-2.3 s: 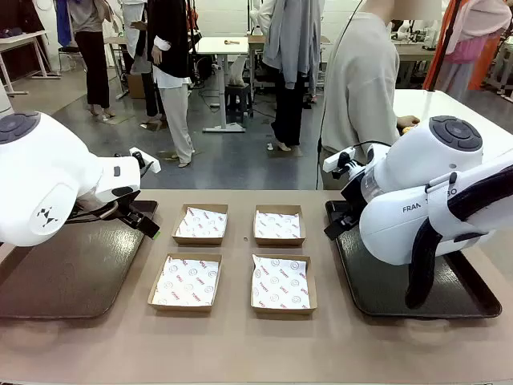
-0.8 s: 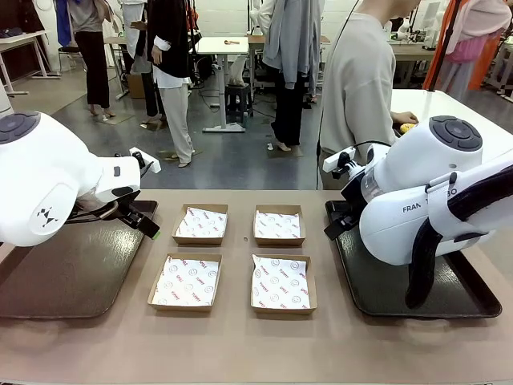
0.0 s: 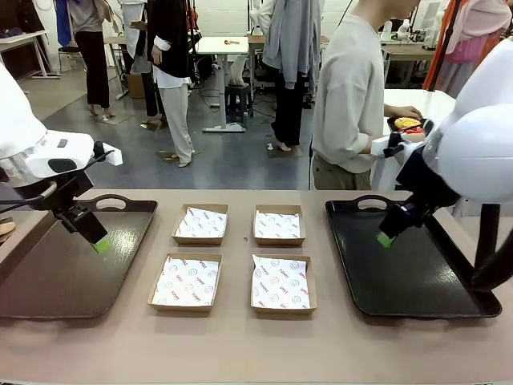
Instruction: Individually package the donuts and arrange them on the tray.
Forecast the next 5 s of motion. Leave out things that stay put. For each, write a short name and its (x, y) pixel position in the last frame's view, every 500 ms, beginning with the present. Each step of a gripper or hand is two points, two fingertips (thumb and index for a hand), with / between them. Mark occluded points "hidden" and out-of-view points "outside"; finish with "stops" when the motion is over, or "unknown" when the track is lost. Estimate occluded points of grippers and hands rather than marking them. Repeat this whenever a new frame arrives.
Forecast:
black serving tray: (412, 133) (402, 136) (378, 138) (334, 139) (279, 141) (254, 151) (245, 158) (239, 165) (235, 166) (239, 162) (249, 159)
chocolate donut with colorful sprinkles: hidden (403, 143) (373, 140) (320, 138) (263, 138) (236, 148) (226, 157) (218, 165) (215, 166) (219, 163) (229, 159)
red glazed donut: (412, 132) (390, 131) (355, 128) (311, 125) (263, 124) (242, 133) (231, 141) (220, 147) (215, 148) (219, 146) (229, 143)
yellow sprinkled donut: (408, 124) (401, 126) (378, 126) (340, 128) (294, 129) (275, 139) (267, 145) (259, 149) (254, 150) (258, 148) (267, 145)
dark donut with white sprinkles: hidden (420, 136) (397, 137) (352, 140) (297, 142) (271, 152) (265, 160) (261, 166) (258, 167) (262, 164) (271, 160)
hand on the left: (414, 138)/(420, 144) (388, 141)/(387, 148) (345, 137)/(339, 142) (292, 129)/(286, 134) (237, 127)/(230, 132) (211, 136)/(203, 141) (197, 145)/(188, 151) (184, 154)/(176, 161) (180, 157)/(171, 164) (185, 153)/(176, 161) (196, 150)/(188, 157)
hand on the right: (415, 117)/(422, 119) (421, 122)/(430, 124) (406, 129)/(415, 131) (369, 137)/(377, 140) (321, 140)/(329, 144) (302, 151)/(310, 157) (297, 157)/(306, 163) (293, 160)/(303, 166) (290, 160)/(300, 165) (295, 159)/(303, 163) (303, 157)/(312, 161)
robot's left gripper: (102, 249)/(78, 229) (104, 247)/(79, 229) (96, 183)/(87, 200) (60, 163)/(72, 203) (35, 168)/(43, 207) (20, 178)/(25, 216) stops
robot's right gripper: (414, 223)/(384, 241) (415, 224)/(385, 240) (434, 235)/(418, 216) (464, 241)/(471, 204) (480, 254)/(487, 218) (488, 249)/(495, 213) stops

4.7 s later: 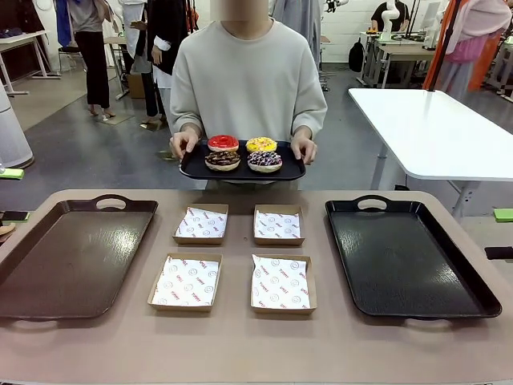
black serving tray: (242, 160) (253, 158) (255, 157) stops
chocolate donut with colorful sprinkles: (223, 161) (233, 158) (235, 157) stops
red glazed donut: (223, 144) (233, 142) (235, 141) stops
yellow sprinkled donut: (261, 146) (271, 144) stops
dark donut with white sprinkles: (265, 162) (275, 159) stops
hand on the left: (188, 151)/(180, 158) (200, 149)/(192, 156) (202, 149)/(194, 155) stops
hand on the right: (298, 158)/(306, 163) (307, 156)/(316, 160) stops
robot's left gripper: (21, 178)/(27, 216) (22, 177)/(27, 216) (84, 167)/(68, 196) (140, 216)/(106, 224) (165, 253)/(127, 253) (178, 275)/(139, 273) (179, 273)/(140, 272) (177, 275)/(139, 273) (171, 277)/(148, 275) (170, 279)/(153, 278) (162, 277)/(161, 277)

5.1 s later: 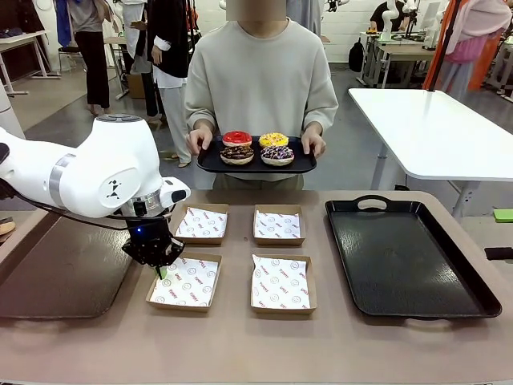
chocolate donut with colorful sprinkles: (237, 156) (238, 154) (238, 153) (239, 155) (239, 160) (238, 160) (219, 154) (200, 179) stops
red glazed donut: (237, 140) (238, 138) (239, 137) (239, 138) (239, 143) (238, 146) (239, 146) (242, 145) (244, 145) (235, 147) (230, 147)
paper-lined cardboard box: (184, 282) (188, 242) (192, 202) (195, 178) (196, 177) (196, 176) (196, 177) stops
hand on the left: (204, 148)/(197, 154) (206, 147)/(198, 152) (208, 145)/(198, 150) (218, 148)/(208, 153) (242, 156)/(232, 162) (252, 155)/(244, 162) (236, 149)/(225, 155) (219, 169)/(206, 173) (207, 138)/(196, 141) (202, 153)/(196, 157) (198, 153)/(191, 157)
robot's left gripper: (161, 276)/(161, 276) (155, 260)/(155, 260) (154, 190)/(154, 190) (171, 169)/(171, 169) stops

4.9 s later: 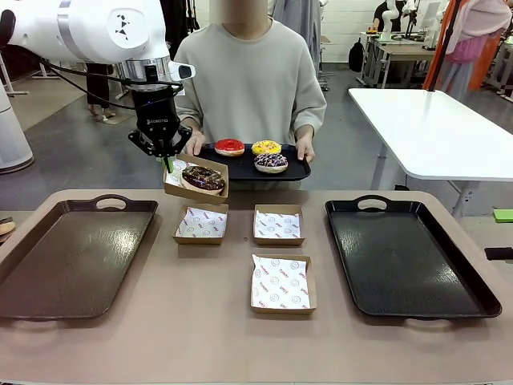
black serving tray: (250, 163) (253, 160) (257, 156) (259, 154) (260, 151) (261, 152) (261, 153) stops
chocolate donut with colorful sprinkles: (203, 180) (184, 179) (166, 178) (122, 192) (110, 207) (103, 216) (98, 223) (78, 247) (74, 254) (80, 254) (90, 254)
red glazed donut: (229, 148) (232, 145) (235, 142) (238, 140) stops
yellow sprinkled donut: (266, 149) (269, 146) (272, 143) (274, 140) stops
dark donut with white sprinkles: (271, 164) (274, 160) (277, 156) (280, 155) (280, 151) (281, 152) (281, 154) stops
paper-lined cardboard box: (196, 178) (176, 177) (156, 176) (112, 189) (99, 205) (93, 213) (88, 220) (67, 243) (63, 250) (69, 250) (79, 251)
hand on the left: (197, 154)/(190, 158) (200, 151)/(193, 155) (202, 147)/(197, 152) (205, 146)/(200, 151) (207, 143)/(201, 149) (207, 142)/(202, 148) (208, 142)/(202, 147) (209, 145)/(203, 149) stops
hand on the right: (301, 159)/(309, 162) (303, 155)/(312, 159) (306, 152)/(314, 155) (308, 150)/(316, 153) (311, 147)/(317, 152) (313, 147)/(319, 152) stops
robot's left gripper: (169, 171)/(169, 171) (169, 171)/(169, 171) (138, 165)/(138, 165) (86, 183)/(85, 183) (69, 200)/(69, 200) (70, 201)/(70, 201) (65, 207)/(64, 207) (36, 237)/(36, 237) (35, 242)/(34, 242) (37, 242)/(37, 242) (53, 243)/(53, 243)
robot's right gripper: (487, 252)/(493, 216) (484, 251)/(488, 216) (434, 216)/(414, 188) (371, 210)/(338, 194) (339, 229)/(303, 220) (340, 229)/(303, 219) (339, 238)/(301, 235) (332, 274)/(290, 277) (336, 280)/(294, 278) (335, 282)/(293, 280) (342, 289)/(300, 286)

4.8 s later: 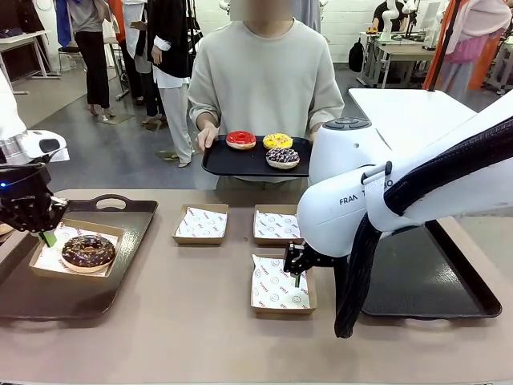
chocolate donut with colorful sprinkles: (88, 254) (94, 254) (93, 262) (92, 269) (92, 273) stops
paper-lined cardboard box: (77, 250) (83, 251) (82, 258) (82, 266) (82, 270) (83, 273) stops
paper-lined cardboard box: (283, 284) (283, 284) (283, 284) (283, 284) (283, 284) (282, 283) (281, 283) (291, 253) (300, 223) (306, 192) (295, 175)
hand on the left: (208, 147)/(202, 152) (208, 146)/(202, 152) (208, 146)/(202, 152) (208, 147)/(203, 152) (208, 147)/(202, 151) (207, 146)/(202, 151) (207, 146)/(201, 151) (205, 144)/(199, 151) (203, 142)/(197, 151) (208, 134)/(200, 146) (236, 135)/(227, 144)
robot's left gripper: (49, 244)/(48, 244) (55, 244)/(54, 244) (57, 252)/(57, 252) (55, 259)/(55, 259) (57, 262)/(57, 262) (73, 260)/(42, 261) (76, 258)/(38, 259) (77, 256)/(36, 258) (72, 231)/(36, 248) outside outside
robot's right gripper: (341, 286)/(299, 283) (338, 290)/(296, 287) (335, 290)/(294, 286) (334, 290)/(293, 286) (324, 292)/(301, 289) (317, 294)/(304, 292) (310, 292)/(310, 292) (310, 289)/(309, 289) (328, 258)/(327, 258) (342, 191)/(341, 191) (326, 178)/(325, 178)

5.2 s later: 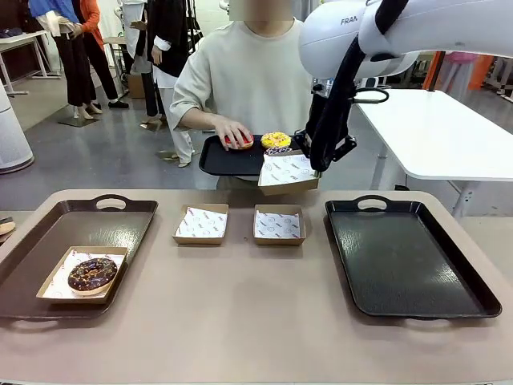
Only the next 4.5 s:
black serving tray: (259, 156) (257, 156) (258, 159) (259, 160) (254, 160) (246, 160) (244, 158) (247, 155) (253, 153) (257, 152)
red glazed donut: (238, 141) (231, 123) (262, 132) (287, 169) (285, 170) (285, 170) (285, 170) (302, 174) (339, 194) (369, 230)
yellow sprinkled donut: (276, 141) (275, 141) (273, 144) (274, 143) (269, 144) (263, 144) (262, 143) (264, 141) (270, 140) (273, 138)
dark donut with white sprinkles: (281, 157) (279, 157) (278, 160) hidden (275, 160) (268, 160) (266, 159) (269, 155) (275, 154) (278, 152)
paper-lined cardboard box: (289, 172) (286, 171) (286, 171) (286, 172) (286, 172) (286, 172) (286, 172) (304, 176) (345, 195) (377, 231)
hand on the left: (251, 140)/(242, 146) (244, 118)/(236, 124) (277, 128)/(270, 138) (293, 155)/(289, 167) (237, 135)/(225, 145) (192, 150)/(185, 157) (190, 150)/(183, 156) (193, 148)/(186, 154) (200, 146)/(193, 151) (204, 144)/(197, 149)
hand on the right: outside outside outside outside outside (300, 152)/(307, 156) (299, 151)/(306, 155) (301, 149)/(308, 154) (307, 149)/(314, 154) (311, 148)/(318, 153)
robot's left gripper: outside outside outside outside outside outside outside outside (3, 130)/outside (82, 145)/(60, 176)
robot's right gripper: (319, 175)/(318, 175) (316, 173)/(315, 173) (316, 173)/(315, 173) (316, 173)/(315, 173) (316, 173)/(315, 173) (316, 173)/(315, 173) (316, 173)/(315, 173) (322, 174)/(321, 174) (389, 199)/(388, 199) (419, 238)/(418, 238)

